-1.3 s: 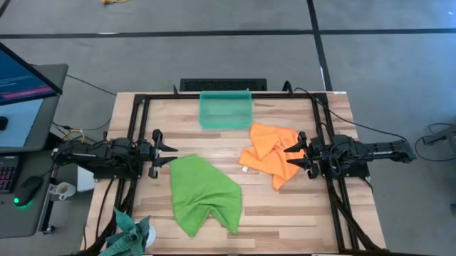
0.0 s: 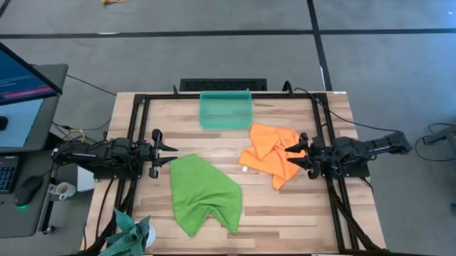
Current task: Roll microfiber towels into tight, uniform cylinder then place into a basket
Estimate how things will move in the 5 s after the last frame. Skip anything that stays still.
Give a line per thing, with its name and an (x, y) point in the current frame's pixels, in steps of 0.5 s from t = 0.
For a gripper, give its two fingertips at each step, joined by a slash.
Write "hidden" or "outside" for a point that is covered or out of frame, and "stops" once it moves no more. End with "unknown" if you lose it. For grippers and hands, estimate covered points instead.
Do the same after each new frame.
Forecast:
robot's right gripper: (287, 160)/(284, 150) (284, 162)/(281, 152) (270, 176)/(268, 165) (257, 199)/(253, 187) (241, 215)/(238, 203) (231, 215)/(229, 202) (225, 217)/(223, 205) (224, 224)/(224, 213) (224, 227)/(223, 215) stops

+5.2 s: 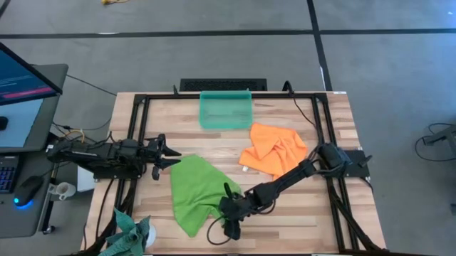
green microfiber towel: (204, 194) (203, 194) (202, 193) (202, 192) (202, 190) (201, 190) (201, 190) (203, 182) (204, 177) stops
robot's left gripper: (182, 155)/(181, 160) (182, 153)/(181, 158) (181, 151)/(180, 156) (187, 149)/(187, 154) (201, 169)/(201, 175) (203, 189)/(203, 195) (199, 215)/(198, 221) (193, 198)/(193, 204) (189, 183)/(189, 189) (193, 203)/(193, 208) (193, 202)/(193, 208)
robot's right gripper: (222, 228)/(224, 218) (227, 222)/(228, 220) (226, 210)/(226, 209) (227, 194)/(227, 193) stops

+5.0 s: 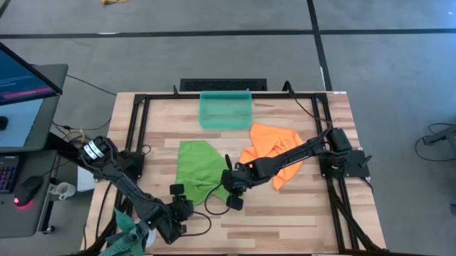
green microfiber towel: (204, 176) (204, 176) (204, 176) (204, 176) (206, 178) (207, 182) stops
robot's left gripper: (193, 202)/(193, 208) (195, 202)/(196, 208) (197, 201)/(198, 207) (196, 200)/(197, 205) (197, 208)/(197, 208) (195, 215)/(195, 215) stops
robot's right gripper: (228, 191)/(229, 191) (228, 191)/(229, 191) (229, 191)/(229, 191) (230, 192)/(230, 191) (235, 203)/(235, 202) (237, 212)/(237, 211) (237, 218)/(236, 213) (247, 221)/(246, 214) (242, 225)/(242, 218) (237, 221)/(238, 214) (242, 220)/(243, 214)

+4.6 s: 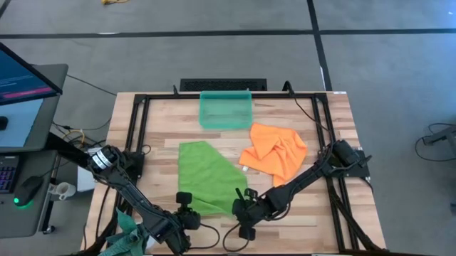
green microfiber towel: (209, 183) (209, 183) (209, 183) (209, 183) (209, 184) (209, 183) (208, 179) (207, 177) (210, 171) (207, 146) (203, 127)
robot's left gripper: (196, 214)/(196, 214) (196, 214)/(196, 214) (196, 214)/(196, 214) (195, 214)/(195, 214) (194, 216)/(194, 216) (190, 211)/(190, 211) (180, 204)/(180, 204) (182, 196)/(182, 196) (183, 165)/(183, 165) (179, 118)/(179, 118) (172, 102)/(172, 102)
robot's right gripper: (238, 221)/(238, 214) (242, 222)/(243, 215) (241, 221)/(242, 215) (240, 225)/(241, 219) (242, 221)/(242, 220) (245, 218)/(245, 218) (243, 209)/(243, 209) (246, 183)/(246, 182) (242, 153)/(243, 152) (244, 110)/(244, 110) (236, 99)/(236, 99)

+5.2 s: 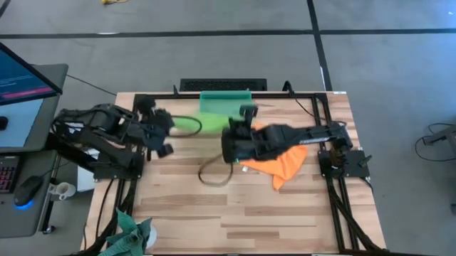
green microfiber towel: (204, 124) (209, 166) (213, 181) (216, 193) (216, 193) (215, 187) (215, 184) stops
robot's left gripper: (175, 126)/(175, 126) (172, 171)/(172, 171) (177, 201)/(177, 201) (187, 217)/(187, 217) (184, 221)/(184, 221) (182, 195)/(182, 195) (182, 182)/(182, 182) (185, 176)/(185, 176) (185, 178)/(185, 178) (186, 172)/(187, 174) (182, 168)/(183, 172)
robot's right gripper: (232, 122)/(232, 121) (235, 180)/(235, 180) (241, 210)/(241, 210) (251, 232)/(251, 232) (250, 227)/(250, 227) (245, 194)/(245, 194) (241, 178)/(241, 178) (242, 171)/(242, 171) (241, 167)/(241, 167) (240, 166)/(240, 166) (239, 161)/(239, 160)

